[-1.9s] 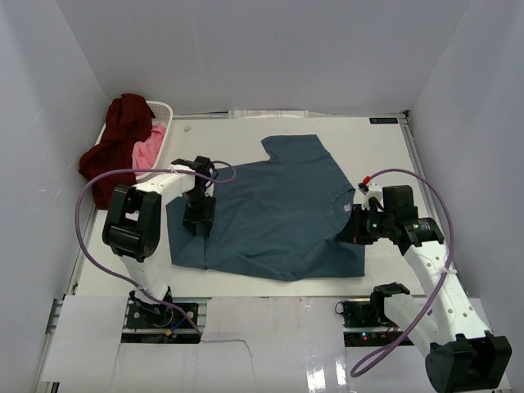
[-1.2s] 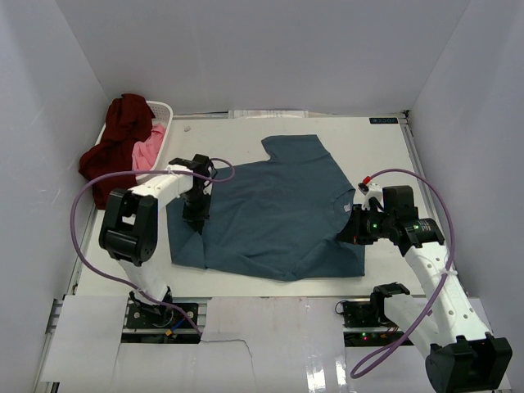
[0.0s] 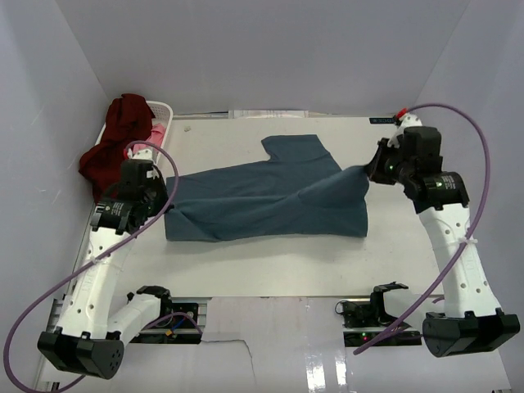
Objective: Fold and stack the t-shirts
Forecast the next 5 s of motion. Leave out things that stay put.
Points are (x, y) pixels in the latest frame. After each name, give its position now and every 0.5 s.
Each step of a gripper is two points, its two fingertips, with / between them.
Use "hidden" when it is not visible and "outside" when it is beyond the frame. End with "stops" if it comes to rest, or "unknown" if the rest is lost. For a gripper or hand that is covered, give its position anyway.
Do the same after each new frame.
blue t-shirt: (274, 196) (291, 220) (307, 244) (297, 228) (280, 199) (290, 103) (264, 151) (268, 178) (284, 167) (294, 183) (289, 195)
robot's left gripper: (168, 202)/(168, 202) (160, 154)/(160, 154) (95, 175)/(95, 175) (95, 169)/(95, 169) (182, 80)/(182, 80) (168, 60)/(168, 60) (185, 170)/(185, 170) (178, 147)/(178, 147) (138, 124)/(138, 124) (105, 93)/(105, 93) (118, 88)/(118, 88)
robot's right gripper: (367, 169)/(367, 169) (394, 122)/(394, 122) outside (515, 139)/(515, 139) (377, 70)/(377, 70) (388, 33)/(388, 33) (342, 172)/(342, 172) (363, 138)/(363, 138) (414, 114)/(414, 114) (501, 119)/(501, 119) outside

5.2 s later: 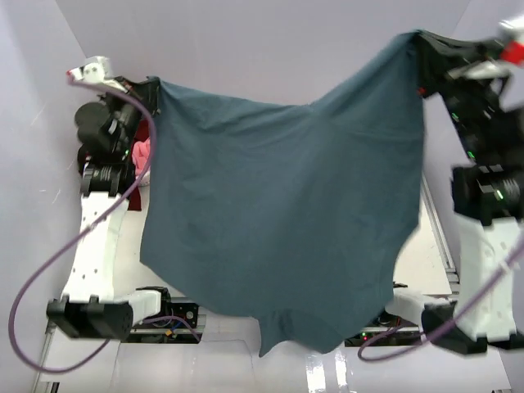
blue t-shirt: (287, 201) (274, 119) (274, 155) (274, 191) (276, 210) (273, 180) (284, 192) (308, 242) (273, 243) (264, 214) (261, 211)
robot's left gripper: (156, 79)/(156, 79) (164, 19)/(164, 19) (176, 133)/(176, 133) (191, 200)/(191, 200) (193, 207)/(193, 207) (179, 157)/(179, 157) (135, 131)/(135, 131) (102, 140)/(102, 140) (165, 133)/(165, 133) (181, 138)/(181, 138) (190, 140)/(190, 140)
robot's right gripper: (418, 28)/(418, 28) outside (364, 125)/(364, 125) (359, 200)/(359, 200) (358, 206)/(358, 206) (370, 144)/(370, 144) (423, 124)/(423, 124) (510, 181)/(510, 181) (383, 107)/(383, 107) (353, 130)/(353, 130) (337, 142)/(337, 142)

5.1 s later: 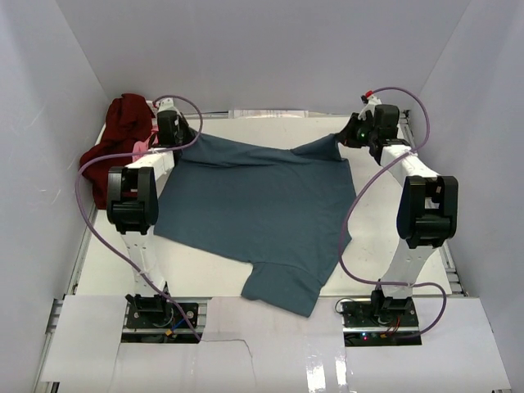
blue t-shirt: (260, 211) (259, 209) (257, 207) (256, 205) (254, 205) (254, 206) (253, 206) (252, 207) (250, 210) (249, 212) (248, 214)
robot's left gripper: (190, 131)/(190, 131) (199, 112)/(199, 112) (199, 115)/(199, 115) (189, 129)/(189, 129) (188, 126)/(188, 126) (189, 123)/(189, 123) (190, 122)/(190, 122) (184, 121)/(184, 121) (183, 124)/(183, 124) (182, 129)/(182, 129) (177, 140)/(177, 140)
robot's right gripper: (337, 137)/(337, 137) (338, 125)/(338, 125) (336, 130)/(336, 130) (332, 140)/(332, 140) (332, 147)/(332, 147) (333, 152)/(333, 152) (333, 153)/(333, 153) (333, 152)/(333, 152) (328, 169)/(328, 169) (327, 183)/(327, 183) (324, 200)/(324, 200)

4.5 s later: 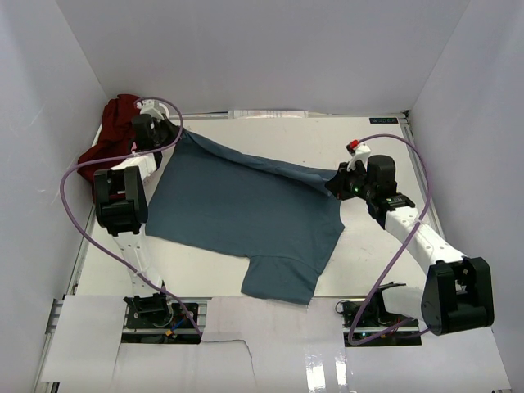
blue t-shirt: (249, 212) (248, 214) (248, 216) (248, 216) (249, 216) (251, 216) (256, 214) (264, 210) (267, 208) stops
robot's left gripper: (181, 130)/(181, 130) (177, 140)/(177, 140) (172, 143)/(178, 141) (155, 147)/(176, 139) (189, 133)/(199, 132) (200, 155)/(208, 153) (196, 158)/(203, 156) (193, 159)/(202, 156) (201, 157)/(210, 154) stops
robot's right gripper: (327, 184)/(327, 184) (324, 202)/(324, 202) (319, 221)/(321, 220) (318, 214)/(330, 213) (315, 184)/(320, 184) (317, 191)/(320, 191) (317, 184)/(317, 184) (326, 164)/(327, 164) (315, 164)/(324, 166) (303, 170)/(311, 171) (319, 160)/(328, 160)

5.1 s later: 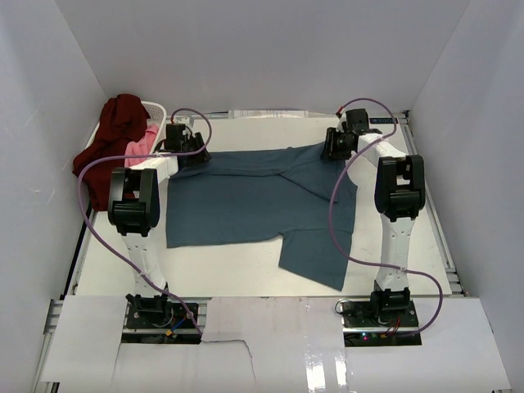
robot's left gripper: (201, 160)/(211, 157) (201, 159)/(211, 157) (201, 156)/(211, 154) (201, 156)/(211, 154) (201, 156)/(211, 154) (201, 156)/(211, 154) (202, 157)/(212, 155) (202, 156)/(213, 154) (200, 160)/(209, 158) (200, 167)/(202, 167) (187, 174)/(201, 175)
robot's right gripper: (321, 157)/(330, 158) (317, 143)/(327, 143) (304, 159)/(314, 159) (301, 168)/(310, 168) (303, 166)/(303, 166) (298, 172)/(298, 172) (288, 201)/(297, 201) (286, 187)/(294, 187) (281, 159)/(281, 159) stops

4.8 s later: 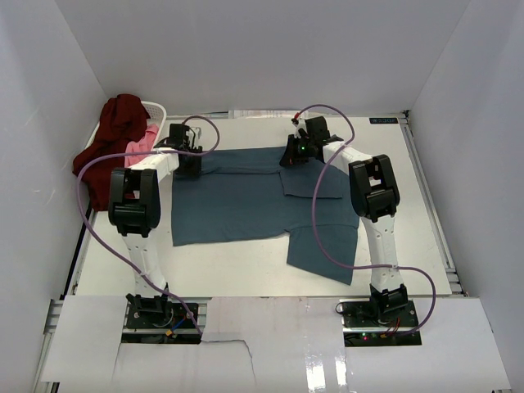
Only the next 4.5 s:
robot's left gripper: (190, 174)/(200, 174) (188, 173)/(199, 175) (192, 172)/(194, 172) (189, 171)/(189, 171) (177, 178)/(191, 181) (164, 157)/(188, 156) (167, 175)/(193, 170) (174, 196)/(198, 189) (176, 209)/(199, 199) (173, 213)/(194, 198)
robot's right gripper: (282, 163)/(282, 163) (282, 163)/(282, 163) (281, 163)/(282, 163) (282, 163)/(283, 164) (282, 163)/(283, 163) (280, 162)/(286, 162) (286, 173)/(296, 171) (327, 221)/(337, 222) (336, 258)/(351, 262) (339, 276)/(359, 281)

